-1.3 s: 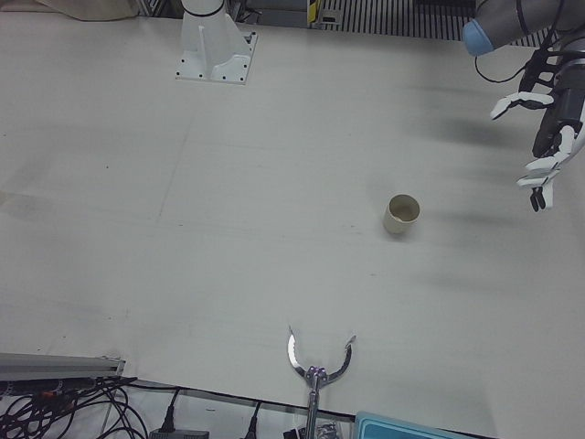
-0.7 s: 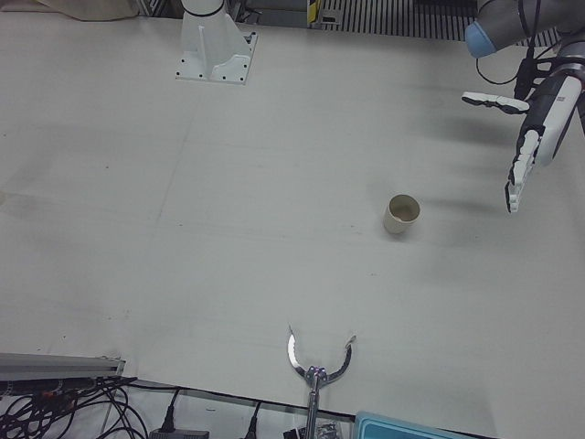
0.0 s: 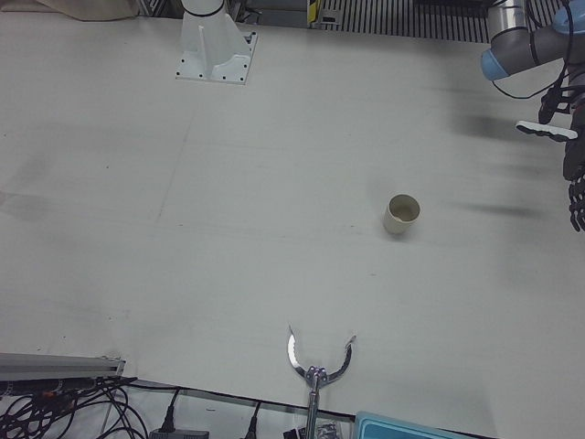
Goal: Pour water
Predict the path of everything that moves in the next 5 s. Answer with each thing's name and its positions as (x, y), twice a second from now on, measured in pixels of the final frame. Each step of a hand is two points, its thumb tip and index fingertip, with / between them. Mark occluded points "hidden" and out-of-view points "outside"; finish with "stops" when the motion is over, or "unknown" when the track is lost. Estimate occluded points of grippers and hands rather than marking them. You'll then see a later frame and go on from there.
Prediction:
white and black five-fingered robot hand: (516, 125)/(583, 229) (486, 135)/(541, 236) (455, 144)/(498, 243) (424, 153)/(456, 251) (412, 167)/(438, 260) (408, 172)/(432, 261) (407, 173)/(430, 260) (404, 173)/(428, 258) (386, 178)/(403, 261) (381, 182)/(398, 266) (382, 185)/(399, 266)

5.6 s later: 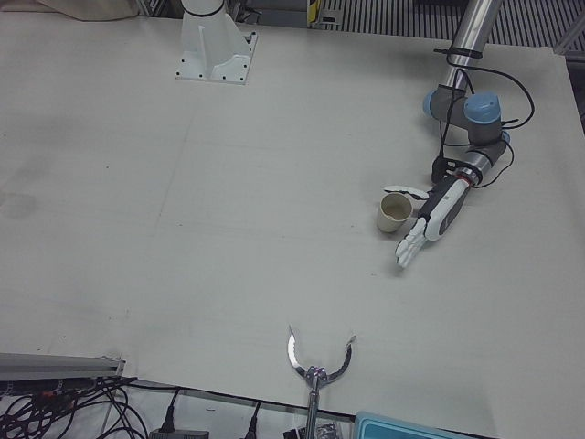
white and black five-fingered robot hand: (384, 189)/(400, 265) (385, 195)/(390, 248) (388, 195)/(387, 241) (388, 194)/(387, 236) (388, 193)/(387, 232) (390, 194)/(387, 230) stops

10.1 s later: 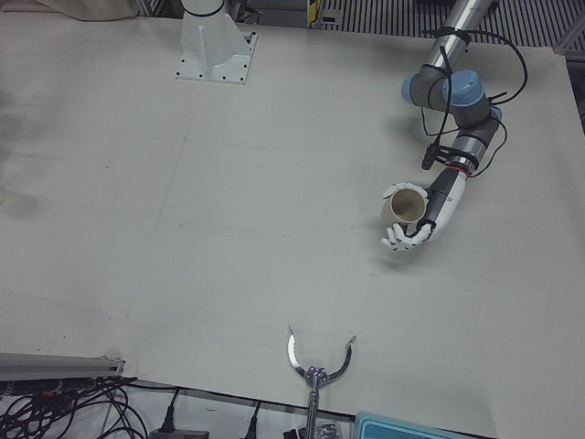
beige cup: (404, 209) (405, 209) (406, 209) (408, 209) (409, 209) (411, 209) (411, 209) (412, 209) (414, 210) stops
white and black five-fingered robot hand: (383, 197)/(395, 225) (384, 197)/(396, 225) (385, 197)/(397, 225) (387, 197)/(399, 225) (388, 197)/(401, 225) (390, 197)/(403, 225) (391, 197)/(404, 225) (392, 197)/(405, 226) (394, 197)/(406, 226) stops

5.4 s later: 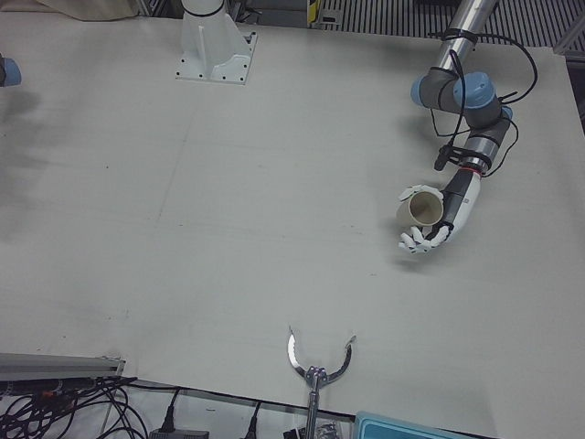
beige cup: (420, 211) (406, 212) (391, 214) (363, 220) (315, 207) (256, 188) (190, 162) (146, 155) (123, 163) (105, 169) (88, 174)
white and black five-fingered robot hand: (399, 198)/(413, 228) (385, 199)/(398, 229) (370, 201)/(382, 231) (343, 206)/(353, 238) (297, 193)/(302, 226) (244, 173)/(242, 205) (183, 146)/(174, 177) (143, 139)/(130, 168) (122, 149)/(108, 177) (106, 154)/(90, 183) (91, 160)/(72, 189)

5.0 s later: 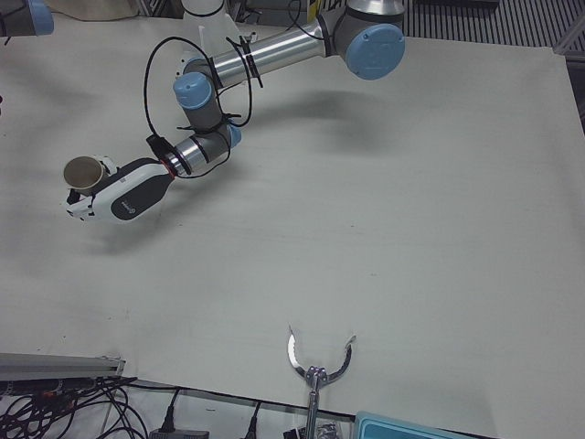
beige cup: (87, 175) (80, 173) (74, 171) (71, 171) (71, 172) (68, 174) (63, 177) (61, 175) (66, 172) (135, 206) (193, 233)
white and black five-fingered robot hand: (90, 160)/(70, 189) (83, 158)/(62, 187) (77, 155)/(54, 185) (75, 155)/(51, 186) (74, 157)/(50, 187) (73, 159)/(47, 189) (69, 163)/(43, 192) (68, 162)/(41, 191) (71, 157)/(46, 188) (134, 188)/(118, 223) (186, 214)/(178, 252)

